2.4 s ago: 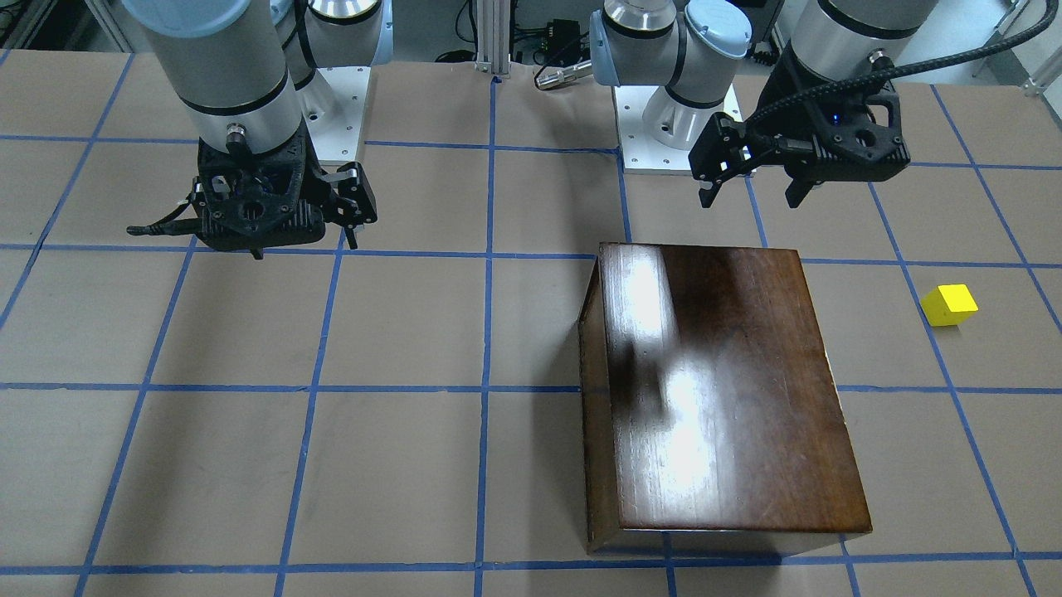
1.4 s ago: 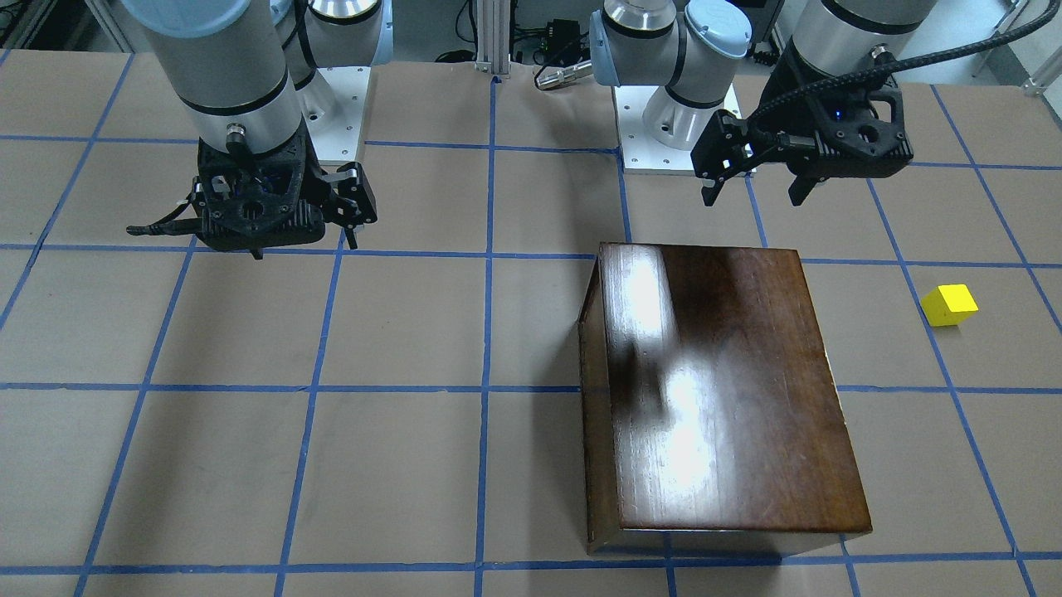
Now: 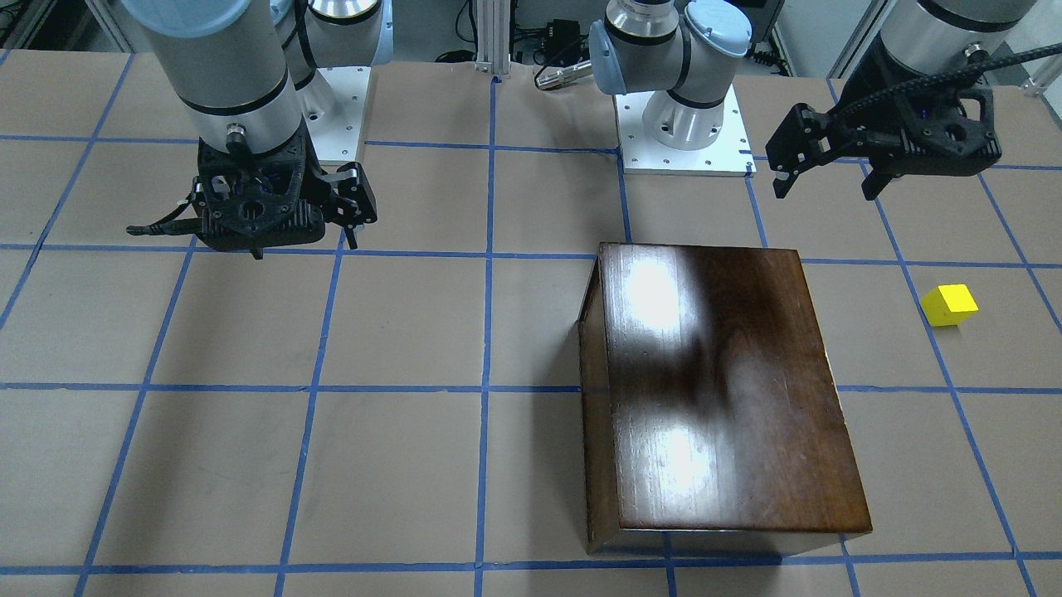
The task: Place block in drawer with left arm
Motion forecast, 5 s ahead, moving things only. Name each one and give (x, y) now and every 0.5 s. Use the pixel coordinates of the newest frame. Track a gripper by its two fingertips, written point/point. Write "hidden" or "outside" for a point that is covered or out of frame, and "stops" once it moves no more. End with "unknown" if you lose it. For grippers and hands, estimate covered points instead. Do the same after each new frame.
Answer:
robot's left gripper: (860, 195)/(779, 193) (909, 197)/(827, 188) (995, 202)/(917, 182) (1048, 236)/(975, 216) outside/(1012, 300) (1042, 378)/(993, 373) (955, 392)/(917, 396) (888, 392)/(850, 392) (864, 394)/(826, 392) (857, 398)/(819, 394) (858, 402)/(820, 397)

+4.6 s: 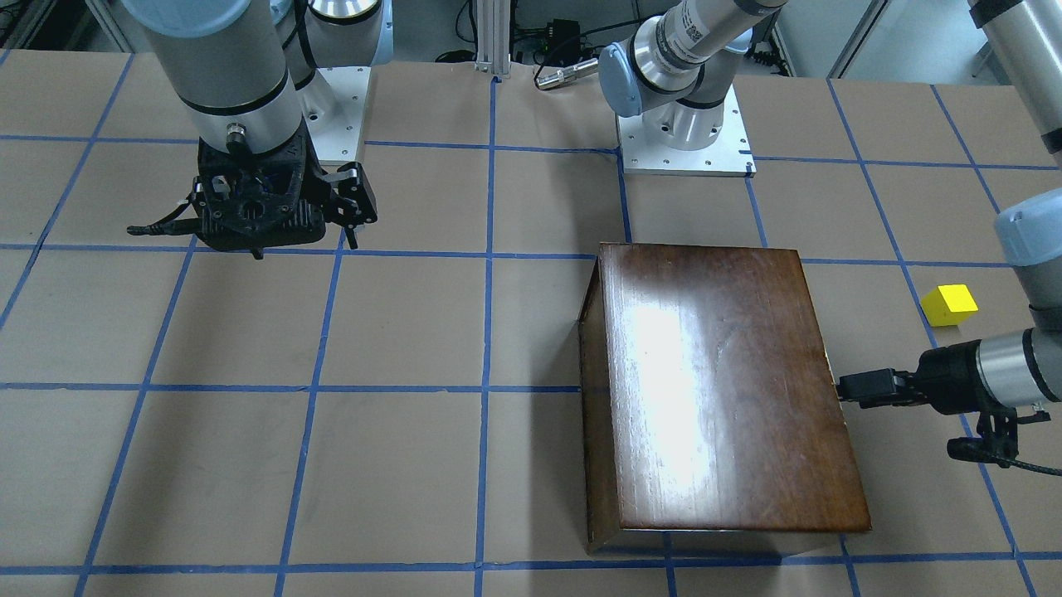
wooden drawer with metal handle: hidden (732, 396) (750, 396) (771, 396) (790, 396) (808, 396) (822, 396) stops
robot's left gripper: (856, 400)/(818, 395) (861, 402)/(823, 397) (883, 398)/(848, 394) (900, 393)/(866, 389) (921, 388)/(887, 383) (940, 378)/(906, 373) (949, 374)/(915, 368) (966, 368)/(929, 361) (987, 330)/(943, 320) (962, 283)/(905, 274) (848, 238)/(781, 242)

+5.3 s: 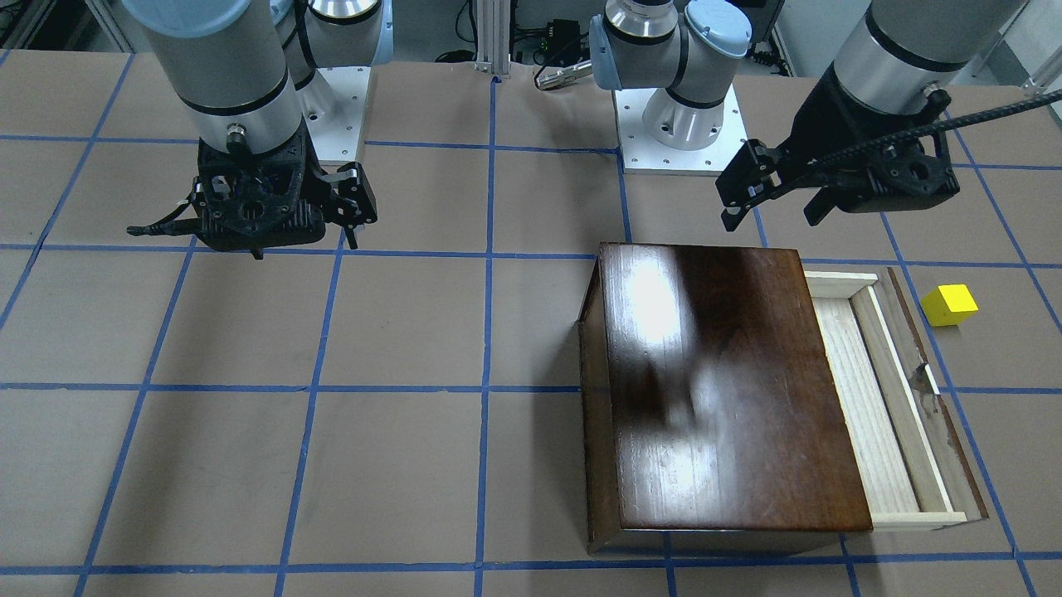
robot's left gripper: (806, 220)/(730, 225) (781, 224)/(701, 229) (775, 223)/(694, 226) (788, 224)/(706, 225) (853, 216)/(771, 215) (934, 203)/(852, 186) (1005, 197)/(936, 165) (1037, 213)/(978, 173) (1025, 249)/(975, 207) (1007, 287)/(970, 240) (987, 304)/(959, 258)

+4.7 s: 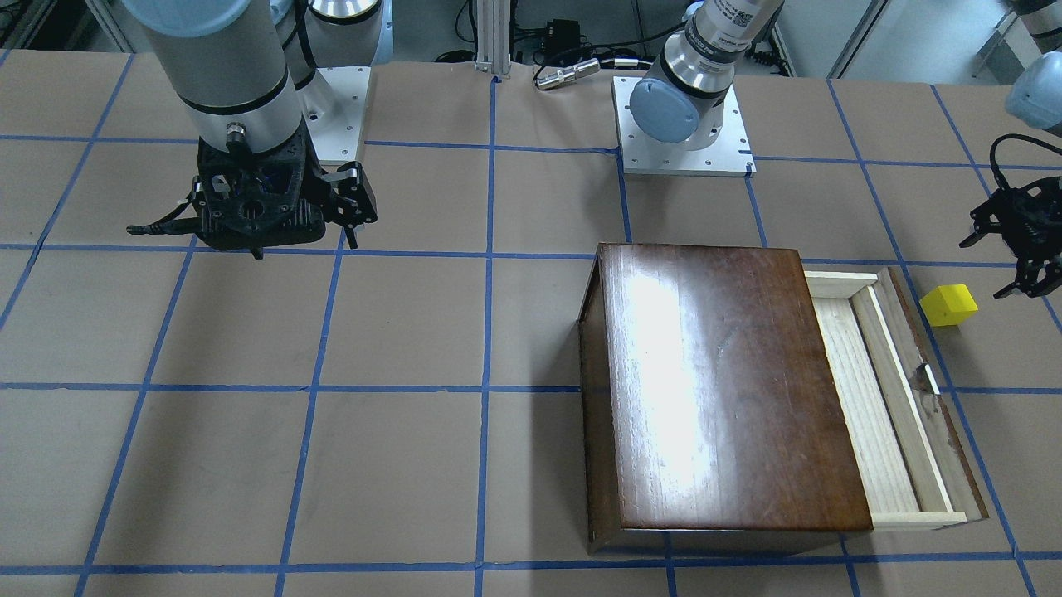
yellow block: (949, 303) (949, 303) (949, 303) (948, 303) (946, 303) (945, 302) (944, 300) (948, 299) (973, 292) (1017, 281) (1006, 305)
robot's left gripper: (996, 295)/(964, 249) (978, 310)/(952, 264) (967, 318)/(943, 272) (954, 323)/(932, 278) (950, 327)/(928, 283) (945, 325)/(928, 290) (942, 321)/(929, 296) (942, 321)/(930, 296) (971, 316)/(957, 290) (1019, 306)/(999, 276) (1010, 333)/(985, 299)

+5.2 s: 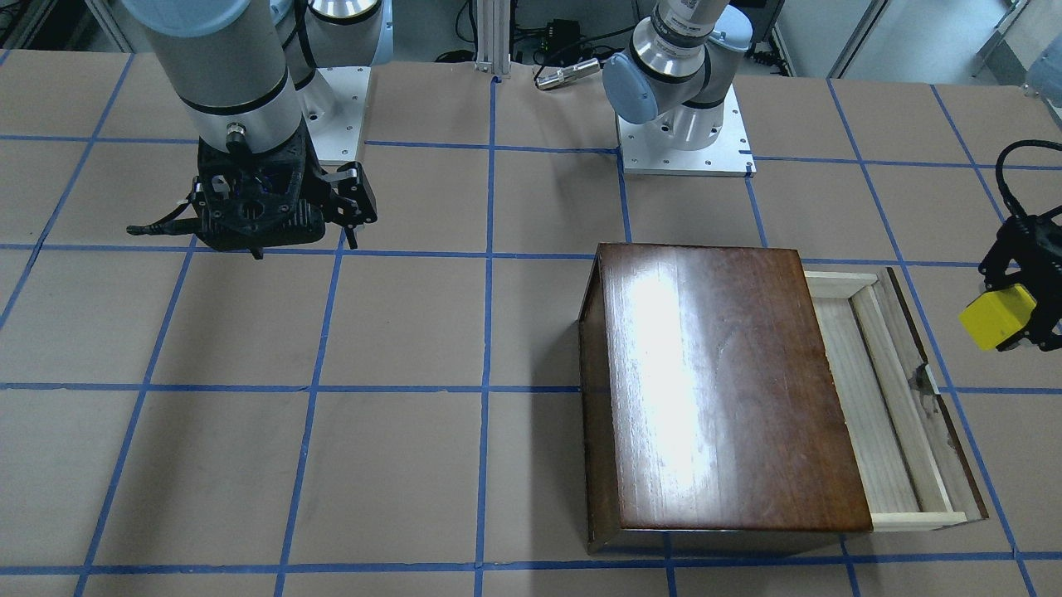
yellow block: (997, 317) (951, 343) (904, 369) (863, 392) stops
robot's left gripper: (999, 346)/(973, 311) (938, 374)/(910, 338) (898, 397)/(871, 361) (861, 415)/(839, 379) (864, 423)/(835, 375) (895, 409)/(850, 344) (910, 322)/(858, 259) (877, 244)/(825, 184) (834, 227)/(772, 174) (738, 215)/(664, 179) (727, 194)/(646, 180)

